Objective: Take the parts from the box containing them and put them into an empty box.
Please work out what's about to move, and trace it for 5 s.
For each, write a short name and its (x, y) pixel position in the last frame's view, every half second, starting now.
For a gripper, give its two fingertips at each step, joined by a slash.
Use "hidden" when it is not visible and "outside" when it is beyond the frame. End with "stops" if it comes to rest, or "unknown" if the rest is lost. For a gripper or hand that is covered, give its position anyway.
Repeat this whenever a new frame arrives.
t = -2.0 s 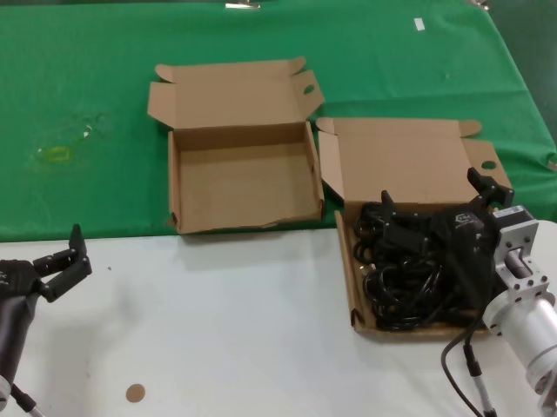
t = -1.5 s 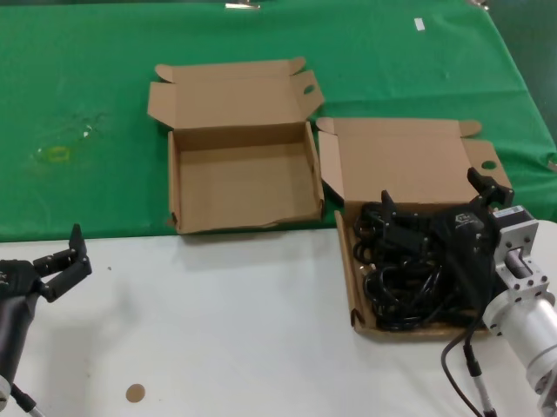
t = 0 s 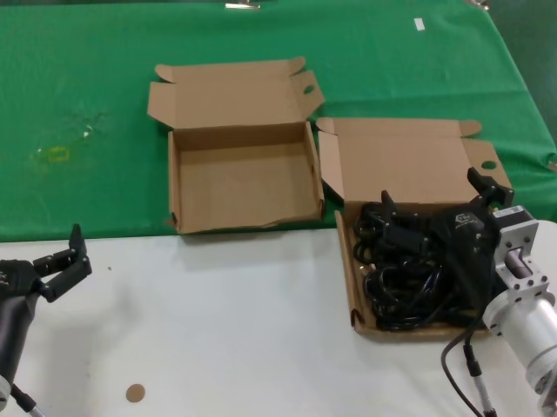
robot's left gripper: outside/(79, 226) outside/(79, 226) outside/(78, 226) outside/(74, 223) (2, 222)/(62, 219) (22, 217)/(44, 216) (29, 216)/(38, 215) stops
robot's right gripper: (388, 197)/(471, 175) (388, 197)/(471, 175) (388, 197)/(471, 175) (388, 196)/(470, 174) (387, 197)/(468, 170) (395, 218)/(459, 156) (423, 269)/(448, 182) (471, 318)/(458, 228) (470, 307)/(448, 227) (453, 290)/(435, 226) (445, 280)/(436, 249)

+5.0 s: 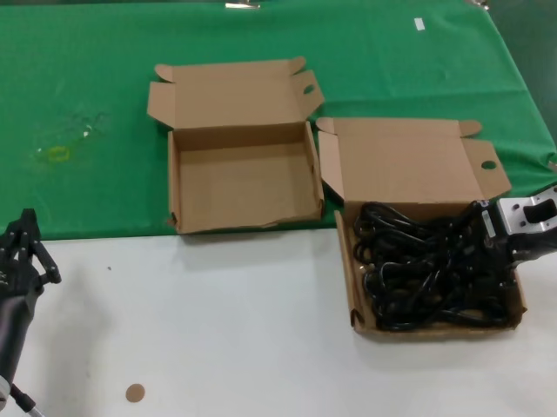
bundled black power cord: (422, 273) (404, 239) (387, 205) (350, 187) (301, 181) (251, 175) (231, 181) (231, 195) stops
robot's left gripper: (30, 216)/(37, 215) (30, 216)/(37, 215) (30, 216)/(37, 215) (30, 216)/(37, 215) (30, 216)/(37, 215) (30, 216)/(37, 215) (30, 216)/(37, 215) (30, 216)/(37, 215) (26, 216)/(41, 215) (7, 221)/(57, 218) outside/(70, 222)
robot's right gripper: (445, 280)/(436, 249) (444, 270)/(439, 255) (421, 221)/(417, 206) (334, 176)/(330, 162) (257, 171)/(253, 157) (238, 175)/(235, 161) (243, 178)/(239, 158) (245, 182)/(237, 146) (223, 205)/(219, 144) (205, 217)/(225, 143) (224, 211)/(269, 147)

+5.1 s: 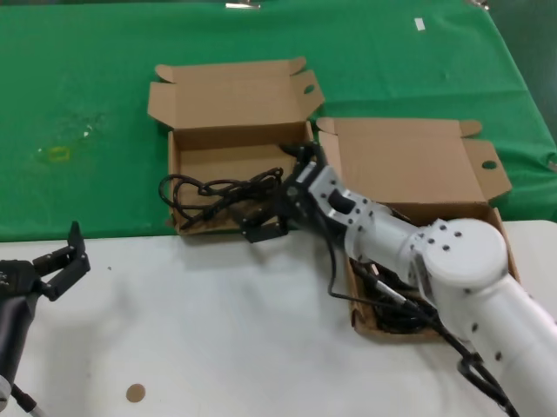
robot's right gripper: (233, 209)/(282, 148) (295, 201)/(362, 159) (376, 199)/(456, 176) (386, 199)/(468, 178) stops

